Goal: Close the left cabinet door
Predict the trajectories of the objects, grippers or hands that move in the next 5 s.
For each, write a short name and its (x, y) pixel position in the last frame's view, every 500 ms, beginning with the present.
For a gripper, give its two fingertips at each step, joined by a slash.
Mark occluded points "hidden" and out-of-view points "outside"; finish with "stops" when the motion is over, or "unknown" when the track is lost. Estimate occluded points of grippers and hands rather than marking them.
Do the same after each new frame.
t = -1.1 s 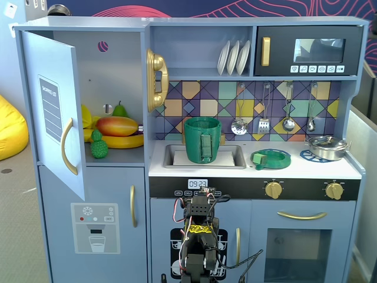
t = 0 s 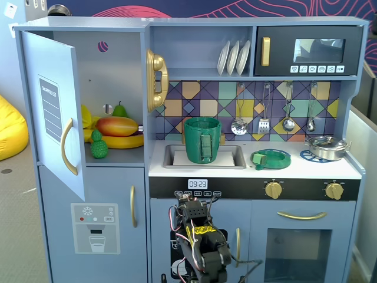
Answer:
blue cabinet door with shopping list: (54, 109) (54, 109) (54, 109) (54, 109) (54, 109) (56, 109) (73, 105) (85, 100) stops
gripper: (196, 259)/(195, 259) (152, 228)/(152, 228) (119, 188)/(119, 188) (94, 168)/(94, 169) (54, 165)/(54, 165) (38, 162)/(38, 162) (60, 146)/(60, 146) (98, 129)/(98, 130) (116, 127)/(116, 127) (126, 142)/(126, 142) (178, 172)/(178, 172)

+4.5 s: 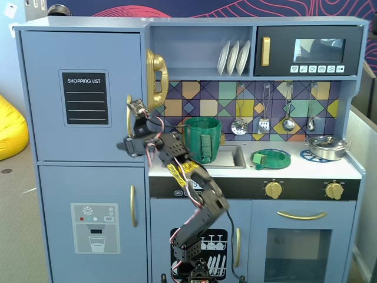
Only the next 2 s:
gripper: (126, 142)/(126, 142) (178, 172)/(178, 172) (203, 212)/(203, 212) (207, 248)/(207, 248) (208, 256)/(208, 256)

